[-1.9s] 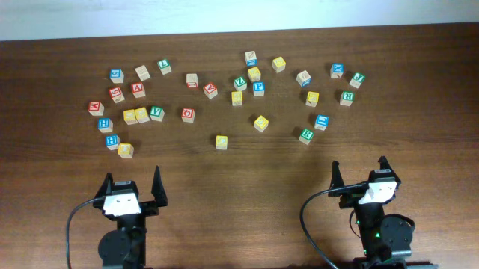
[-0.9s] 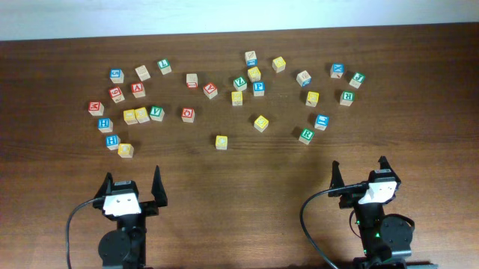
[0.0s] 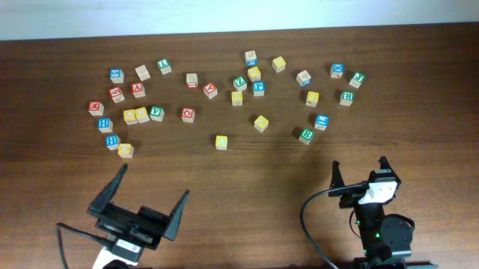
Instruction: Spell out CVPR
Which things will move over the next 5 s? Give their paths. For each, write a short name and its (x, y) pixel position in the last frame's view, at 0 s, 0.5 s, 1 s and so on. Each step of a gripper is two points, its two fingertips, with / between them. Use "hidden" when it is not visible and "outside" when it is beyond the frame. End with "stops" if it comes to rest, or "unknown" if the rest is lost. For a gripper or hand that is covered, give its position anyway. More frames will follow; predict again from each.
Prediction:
yellow C block: (222, 142) (222, 142) (222, 142) (222, 142) (222, 142) (222, 142) (222, 144) (217, 150) (212, 158) stops
robot's left gripper: (129, 165)/(182, 187) (142, 82)/(182, 94) (150, 117)/(190, 113) (199, 135)/(229, 133) (212, 141)/(229, 140) (216, 143)/(227, 142) (214, 142)/(231, 141) (215, 152)/(222, 152) (209, 160)/(216, 160) (209, 160)/(217, 160) (191, 119)/(220, 118)

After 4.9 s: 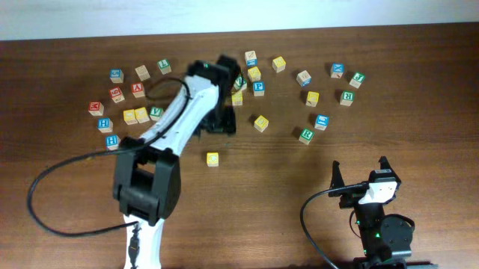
green V block: (156, 114) (156, 114) (156, 114) hidden (156, 114) (156, 114) (156, 114) (174, 122) (202, 137) (230, 152) (233, 158)
robot's left gripper: (201, 139)/(225, 138) (162, 91)/(197, 82) (209, 93)/(243, 90) (176, 102)/(210, 97) (139, 94)/(174, 94) (142, 98)/(165, 98) (152, 112)/(169, 113) (158, 117)/(167, 117) (175, 114)/(181, 112) (242, 152)/(248, 153) (226, 161)/(235, 162)

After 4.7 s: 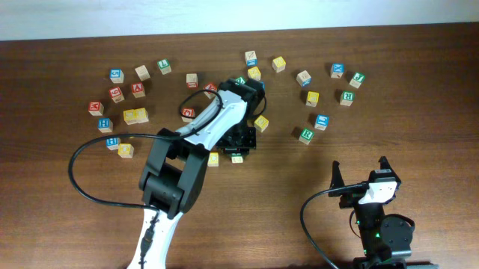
robot's left gripper: (234, 158)/(241, 158) (222, 162)/(236, 162) (213, 106)/(232, 104) (136, 98)/(169, 83) (107, 112)/(137, 90) stops
robot's right gripper: (336, 162)/(375, 159) (336, 162)/(375, 159) (336, 162)/(375, 159) (336, 162)/(375, 159) (329, 161)/(366, 151) (340, 80)/(388, 40) (229, 84)/(260, 72) (251, 83)/(268, 81) (249, 86)/(266, 84) (251, 87)/(264, 86) (260, 89)/(266, 88)

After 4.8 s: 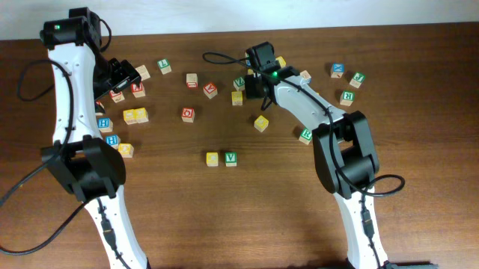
green R block: (306, 136) hidden hidden hidden (306, 136) (304, 137) (297, 141) stops
green R block: (347, 98) (347, 98) (347, 98) hidden hidden hidden hidden (347, 98) (347, 98) (347, 98) (333, 106)
robot's right gripper: (254, 87)/(260, 86) (256, 140)/(263, 139) (245, 157)/(253, 157) (241, 145)/(256, 144) (295, 127)/(318, 134) (302, 138)/(310, 140) (287, 144)/(305, 146) (289, 144)/(296, 145) (335, 78)/(359, 87) (336, 93)/(353, 98) (341, 101)/(349, 103)

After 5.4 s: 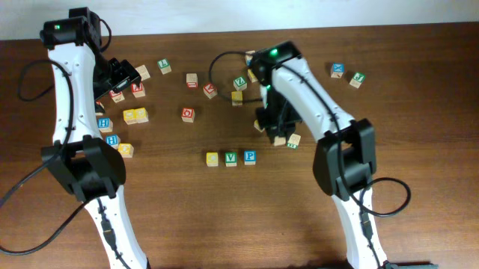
green R block: (279, 139) (299, 141) (291, 146) (283, 150) (275, 155) hidden hidden hidden hidden hidden (266, 155)
robot's right gripper: (273, 142)/(281, 141) (293, 145)/(300, 144) (266, 159)/(279, 157) (273, 147)/(284, 139) (269, 149)/(280, 121) (275, 172)/(272, 142) (277, 163)/(277, 147) (270, 156)/(275, 148) (258, 163)/(283, 148) (268, 156)/(277, 155) (261, 149)/(265, 155)

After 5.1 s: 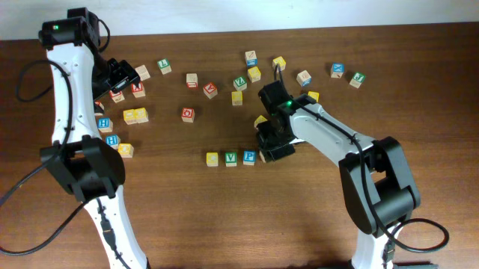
robot's left gripper: (106, 111)/(136, 89) (106, 111)/(136, 89) (106, 111)/(136, 89) (106, 111)/(136, 89) (106, 111)/(136, 89) (106, 111)/(136, 89) (145, 104)/(166, 93) (197, 158)/(197, 158) (184, 154)/(184, 154) (201, 159)/(201, 159) (208, 161)/(208, 161)
robot's right gripper: (262, 148)/(266, 156) (254, 127)/(284, 128) (273, 138)/(278, 137) (272, 151)/(272, 151) (275, 156)/(275, 156) (297, 135)/(297, 135) (300, 143)/(305, 144) (299, 157)/(299, 157) (281, 155)/(282, 155) (271, 156)/(271, 156) (268, 157)/(268, 157)

